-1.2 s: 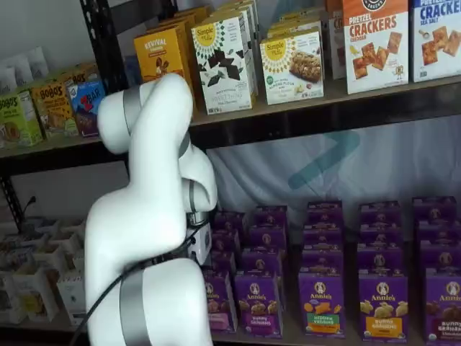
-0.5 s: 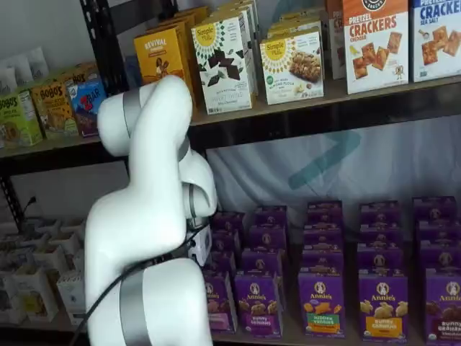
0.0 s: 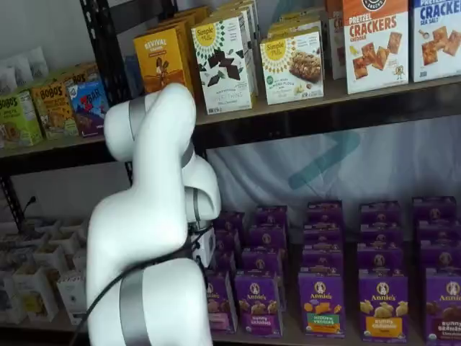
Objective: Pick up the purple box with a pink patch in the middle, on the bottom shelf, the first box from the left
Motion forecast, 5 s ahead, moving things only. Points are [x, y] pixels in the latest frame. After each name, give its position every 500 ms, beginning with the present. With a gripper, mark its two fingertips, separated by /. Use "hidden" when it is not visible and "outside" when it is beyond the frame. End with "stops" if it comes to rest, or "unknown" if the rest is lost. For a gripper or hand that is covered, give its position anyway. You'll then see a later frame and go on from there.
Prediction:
gripper: [205, 284]/[212, 263] [208, 287]/[215, 265] [210, 291]/[217, 270] [212, 294]/[219, 273] [211, 296]/[219, 275] [210, 296]/[218, 276] [211, 295]/[217, 278] [211, 294]/[216, 278] [211, 294]/[215, 281] stops

